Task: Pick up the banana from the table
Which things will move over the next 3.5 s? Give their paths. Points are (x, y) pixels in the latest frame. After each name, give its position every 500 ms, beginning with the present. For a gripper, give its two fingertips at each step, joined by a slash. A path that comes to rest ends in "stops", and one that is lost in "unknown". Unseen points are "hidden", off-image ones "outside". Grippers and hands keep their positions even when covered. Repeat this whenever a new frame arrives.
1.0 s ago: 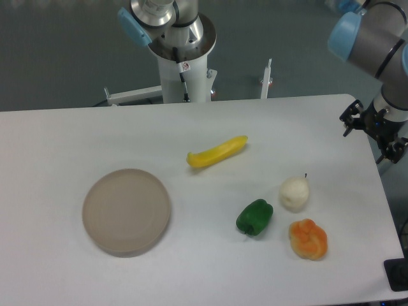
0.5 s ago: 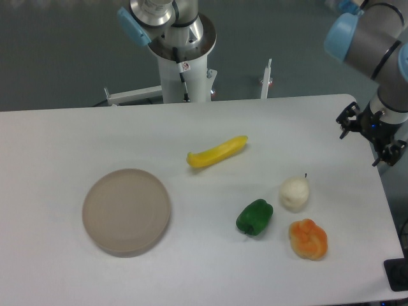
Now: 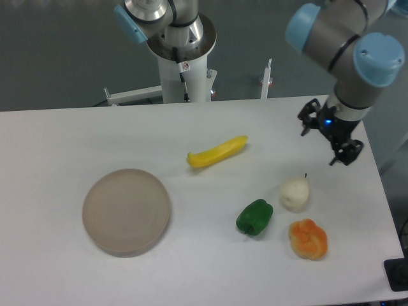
yellow banana: (217, 153) (217, 153) (217, 153) (217, 153) (219, 154) (221, 155) (255, 150) (278, 146)
gripper: (330, 163)/(303, 136) (285, 152)/(263, 126) (255, 167)/(234, 142) (233, 161)/(214, 137) (218, 161)/(209, 152) (221, 157)/(220, 156) (249, 157)/(248, 157) (283, 148)/(283, 148)

